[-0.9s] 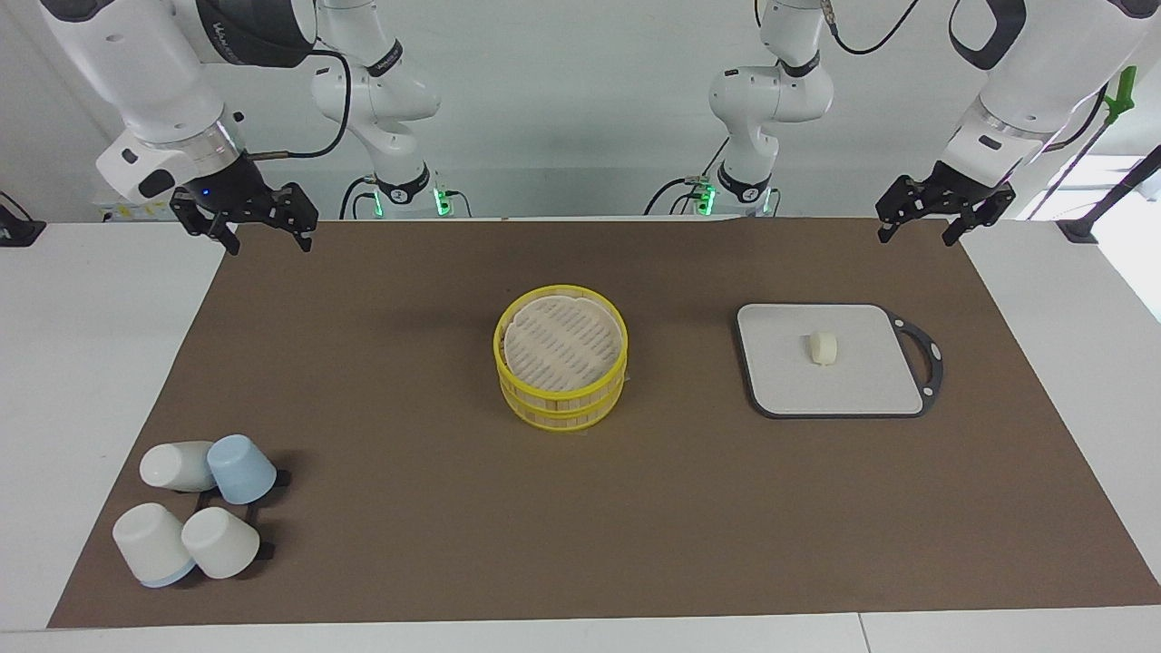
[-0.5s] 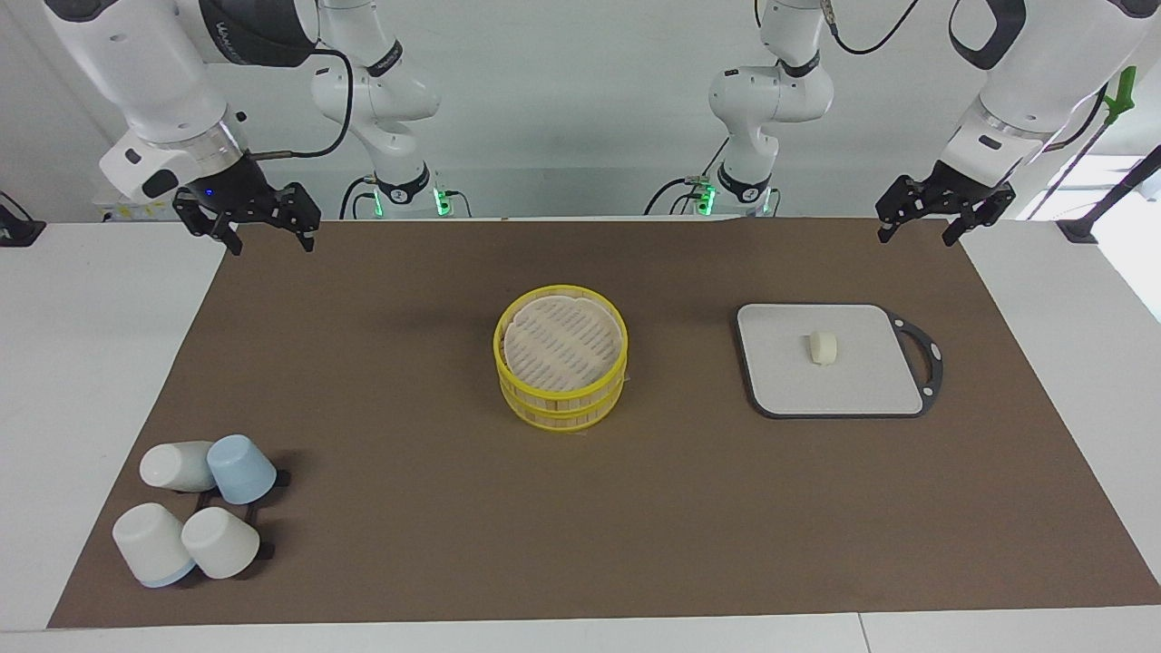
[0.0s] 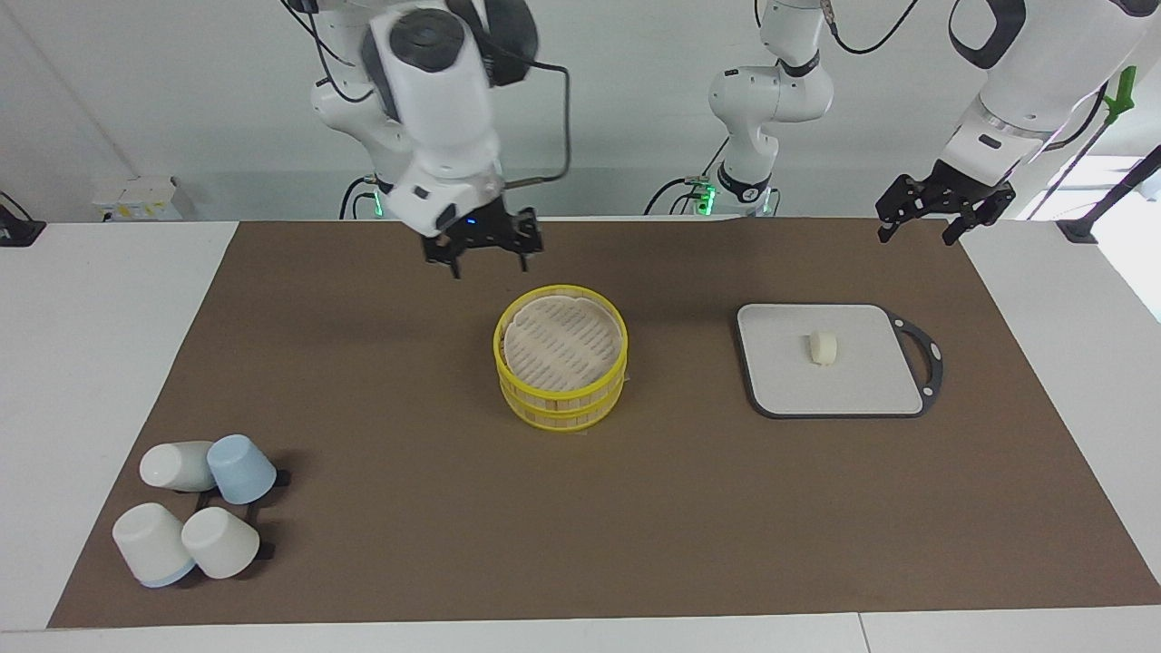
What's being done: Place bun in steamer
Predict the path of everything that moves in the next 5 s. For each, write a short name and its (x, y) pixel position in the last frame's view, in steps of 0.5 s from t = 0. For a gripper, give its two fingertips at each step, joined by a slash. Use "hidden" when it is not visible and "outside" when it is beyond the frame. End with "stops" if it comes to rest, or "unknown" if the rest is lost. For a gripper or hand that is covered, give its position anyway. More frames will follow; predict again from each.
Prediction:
yellow-rimmed woven steamer lid: (561, 345) (561, 345) (561, 345) (506, 337) (369, 325) (305, 323) (298, 325) (323, 332) (415, 334) (556, 327) (558, 341)
small white bun: (824, 346) (824, 346) (824, 346) (824, 348) (772, 343) (629, 342) (572, 365) (568, 367) (568, 366) hidden hidden
robot's left gripper: (887, 238)/(947, 240) (835, 309)/(886, 311) (802, 346)/(848, 348) (810, 350)/(831, 352) (798, 343)/(818, 342) (607, 348)/(628, 345) (556, 369)/(577, 365) (546, 365)/(592, 355) (743, 303)/(796, 293) (877, 277)/(934, 273) (881, 255)/(940, 253)
robot's right gripper: (462, 275)/(524, 269) (594, 328)/(646, 326) (597, 335)/(633, 334) (591, 326)/(597, 325) (414, 293)/(420, 292) (389, 294)/(395, 292) (375, 296)/(381, 294) (384, 301)/(390, 299) (495, 307)/(502, 306) (624, 319)/(629, 318) (618, 333)/(624, 332)

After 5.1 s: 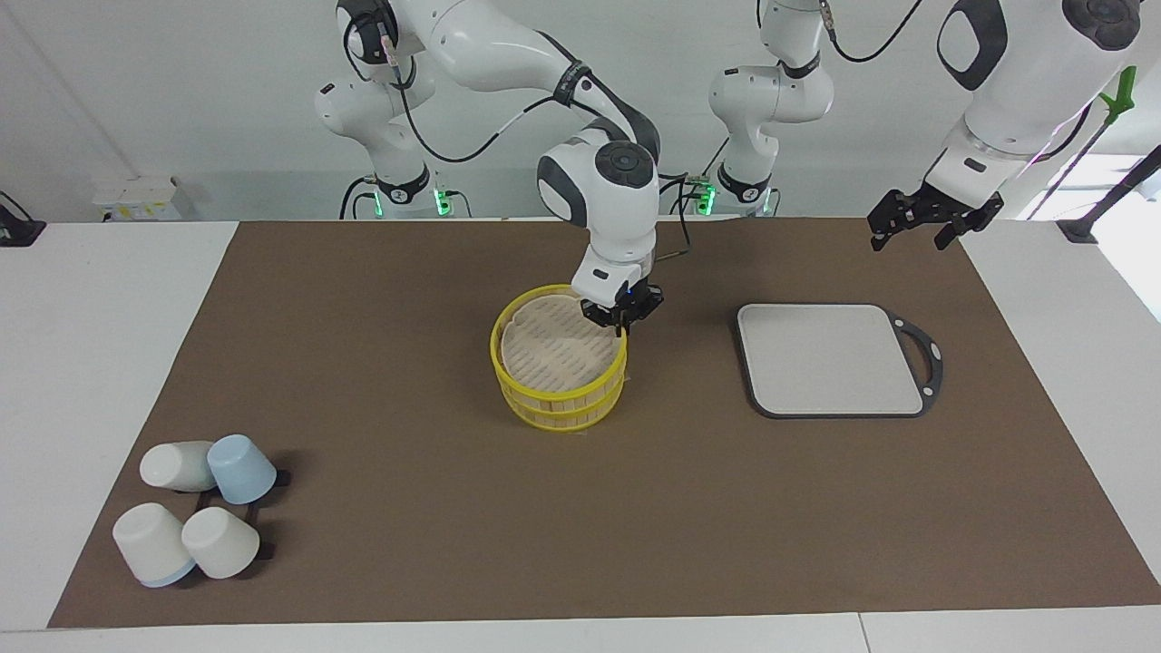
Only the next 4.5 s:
robot's right gripper: (618, 334)/(624, 333) (618, 336)/(623, 335) (621, 339)/(626, 338) (609, 338)/(638, 332) (483, 306)/(543, 304) (333, 233)/(396, 226) (306, 248)/(370, 242) (285, 252)/(351, 250) (253, 253)/(319, 253) (254, 253)/(320, 253)

